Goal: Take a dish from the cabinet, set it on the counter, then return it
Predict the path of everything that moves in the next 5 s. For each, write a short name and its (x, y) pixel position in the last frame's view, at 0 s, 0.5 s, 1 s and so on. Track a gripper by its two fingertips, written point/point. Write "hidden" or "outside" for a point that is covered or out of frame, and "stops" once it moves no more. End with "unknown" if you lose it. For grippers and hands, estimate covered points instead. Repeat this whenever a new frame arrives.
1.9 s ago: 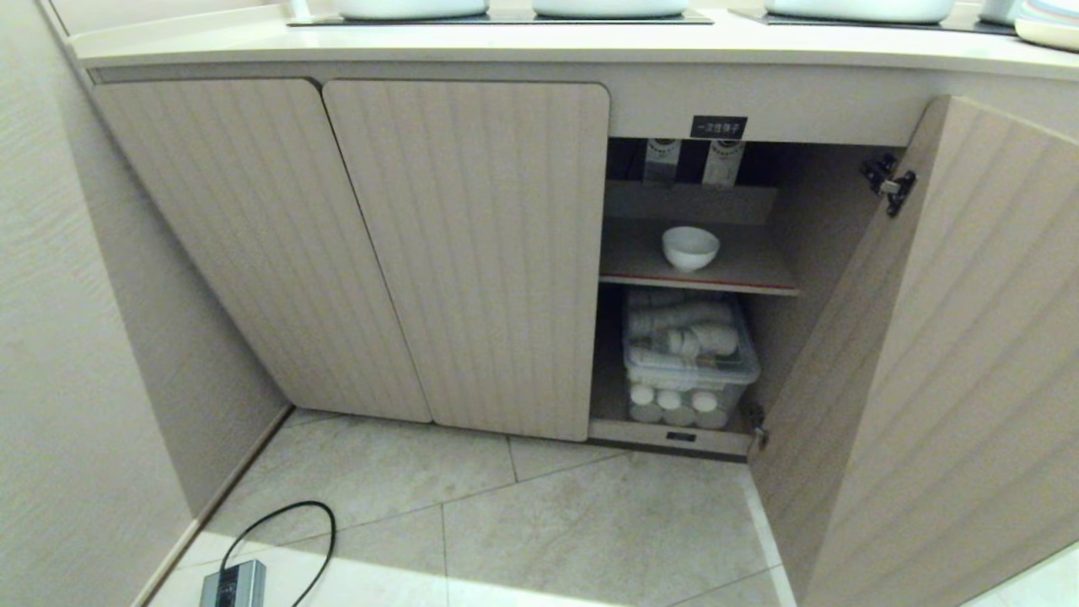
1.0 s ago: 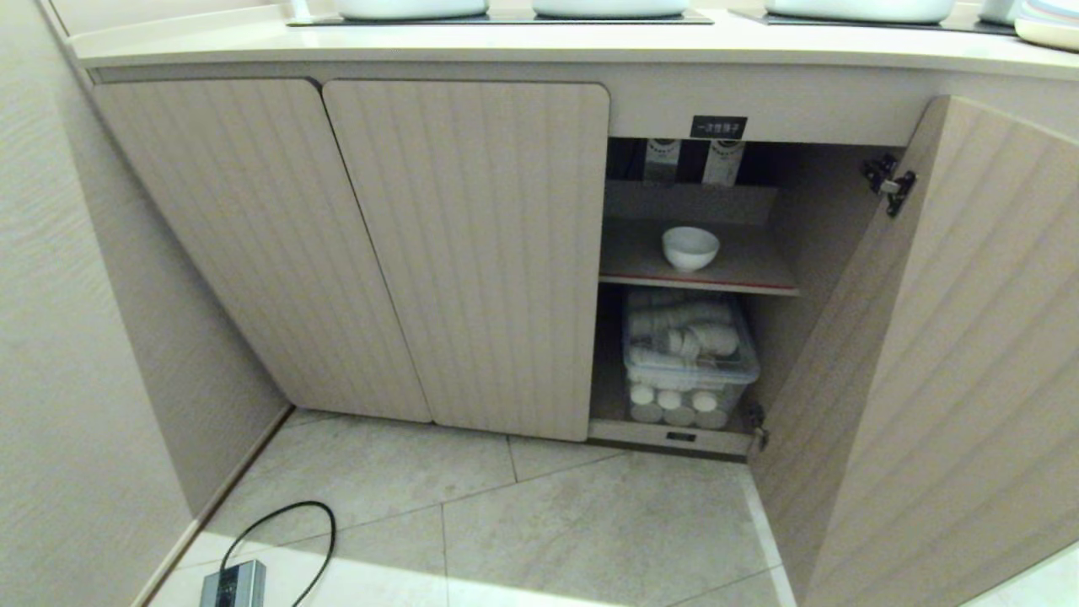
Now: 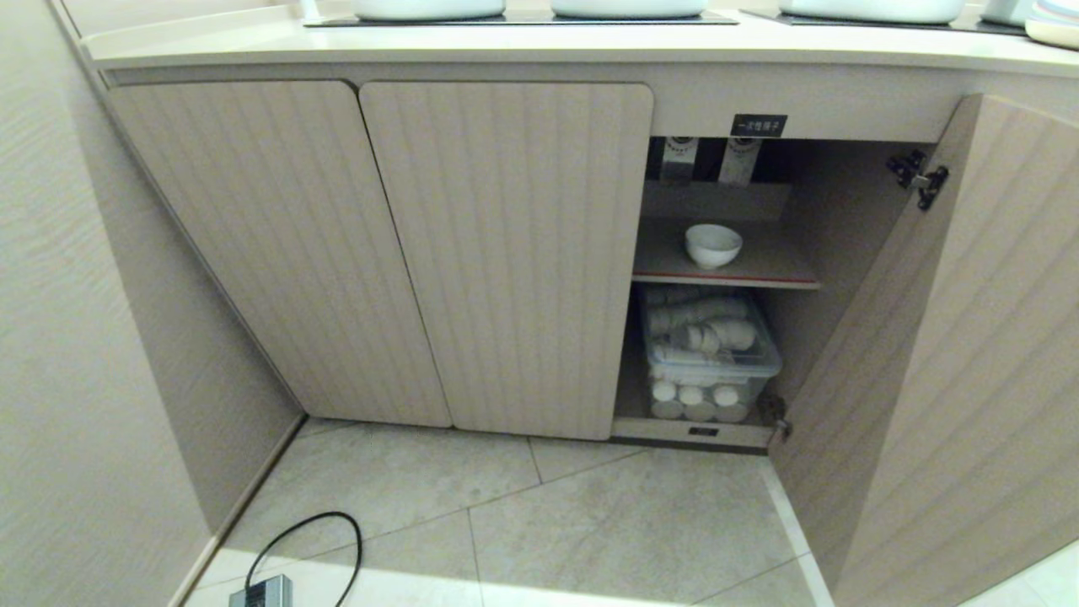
white bowl: (713, 244) (715, 247) (717, 253) (726, 279) (740, 309) stops
robot's right gripper: outside outside outside outside outside outside outside outside outside outside (991, 588)/(994, 586)

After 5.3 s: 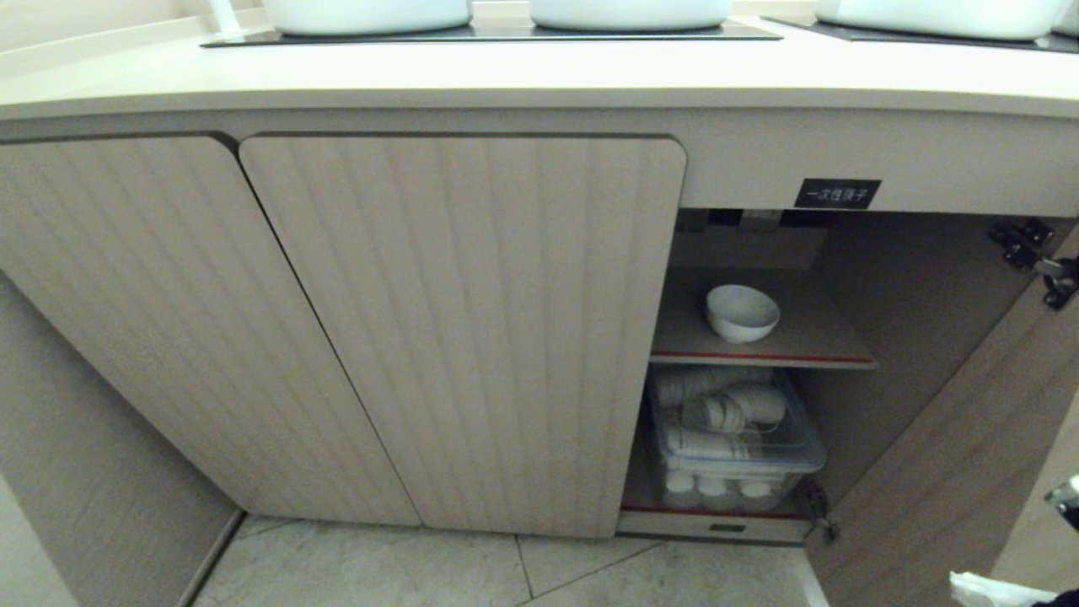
robot's right gripper: (956, 589)/(960, 588) (929, 583)/(932, 582) (904, 532)/(907, 532) (874, 463)/(877, 463) (856, 424)/(859, 425) (837, 405)/(839, 405) (830, 365)/(833, 366) (819, 335)/(822, 336) (814, 318)/(816, 319) stops

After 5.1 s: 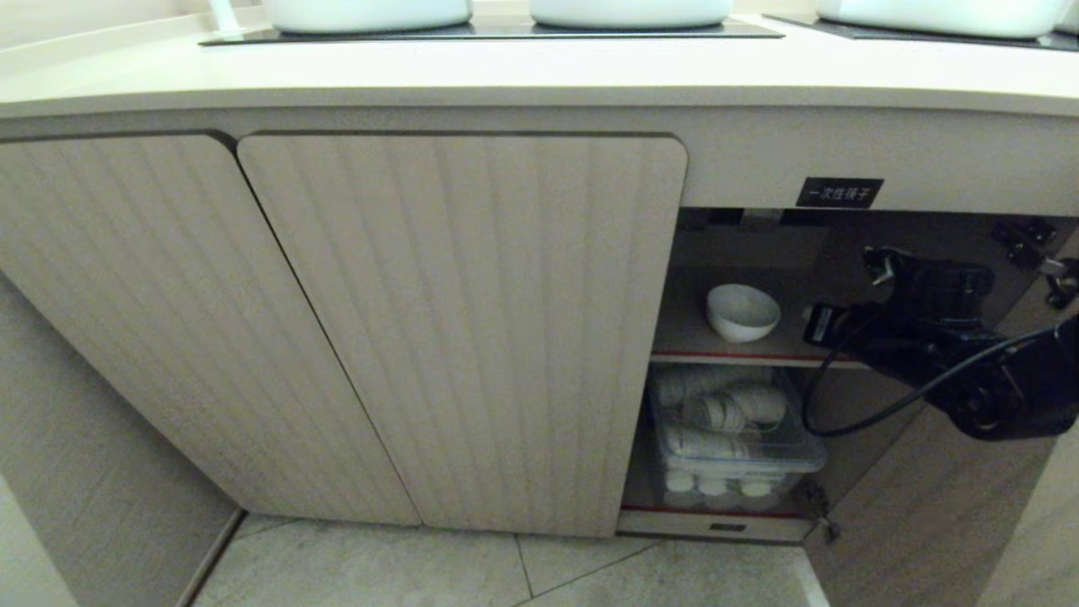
robot's right gripper: (808, 314)/(810, 315) (804, 307)/(807, 307) (789, 304)/(819, 308) (777, 302)/(829, 306) (778, 300)/(837, 305) (779, 301)/(841, 306) (777, 304)/(840, 310) (772, 300)/(834, 306) (765, 297)/(825, 303) (757, 300)/(817, 306) (751, 303)/(811, 308)

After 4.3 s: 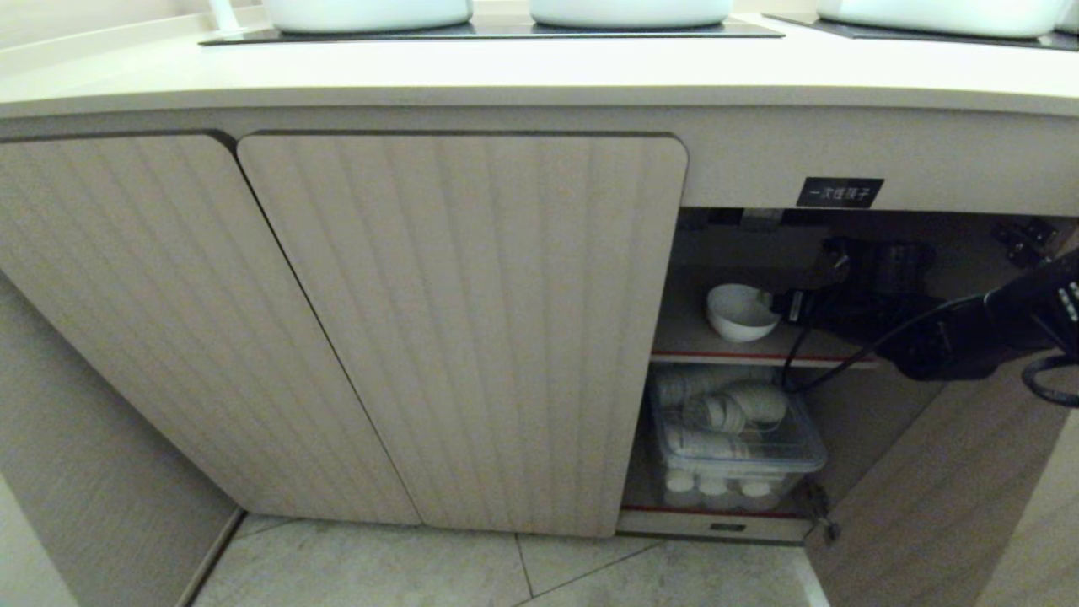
robot's right gripper: (760, 297)/(820, 303) (752, 305)/(811, 310) (752, 306)/(812, 310) (754, 318)/(817, 322) (752, 310)/(815, 314) (750, 314)/(812, 318) (745, 309)/(806, 313) (743, 312)/(803, 316) stops

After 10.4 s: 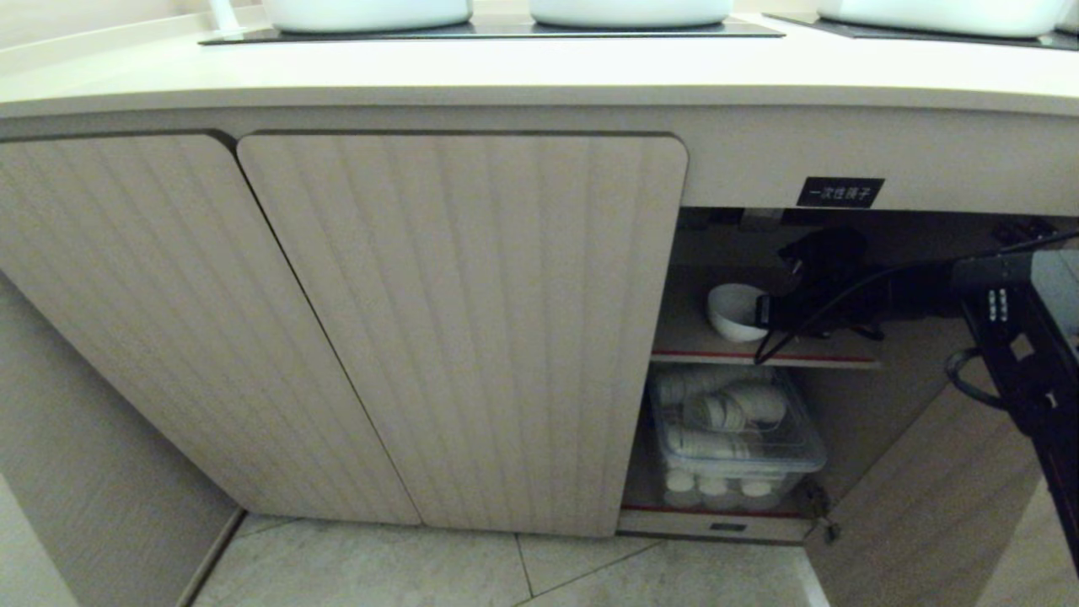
white bowl: (742, 312) (740, 314) (743, 317) (746, 320) (750, 319) (755, 318) (762, 327) (771, 343) (779, 356) (796, 385) (819, 433)
robot's right gripper: (747, 321)/(780, 326) (760, 322)/(767, 323) (762, 323)/(769, 324) (768, 326)/(774, 328) (774, 332)/(780, 334) (778, 322)/(784, 324) (789, 339)/(796, 342) (797, 349)/(804, 352) (802, 363)/(809, 366) (819, 391)/(827, 395) (844, 443)/(853, 446)

